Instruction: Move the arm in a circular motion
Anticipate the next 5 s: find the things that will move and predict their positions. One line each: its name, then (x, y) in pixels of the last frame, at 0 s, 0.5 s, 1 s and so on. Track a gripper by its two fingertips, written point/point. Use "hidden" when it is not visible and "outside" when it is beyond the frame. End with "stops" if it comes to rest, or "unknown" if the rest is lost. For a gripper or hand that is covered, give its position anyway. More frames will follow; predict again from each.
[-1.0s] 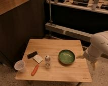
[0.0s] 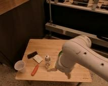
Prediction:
robot's right gripper: (67, 76)/(49, 71) (58, 71)/(39, 68) (49, 62)/(31, 60) (42, 55)/(25, 54) (49, 49)/(34, 46) (51, 46)/(37, 42) (57, 44)/(44, 40) (62, 45)/(50, 40) (66, 43)/(55, 38) (71, 44)/(60, 38) (76, 49)/(64, 42)

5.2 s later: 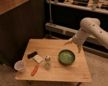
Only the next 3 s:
robot's right gripper: (77, 52)/(65, 45) (73, 57)/(60, 51) (67, 55)/(54, 50) (59, 51)/(46, 48) (60, 48)/(47, 44) (63, 45)/(51, 40) (71, 45)/(59, 39)

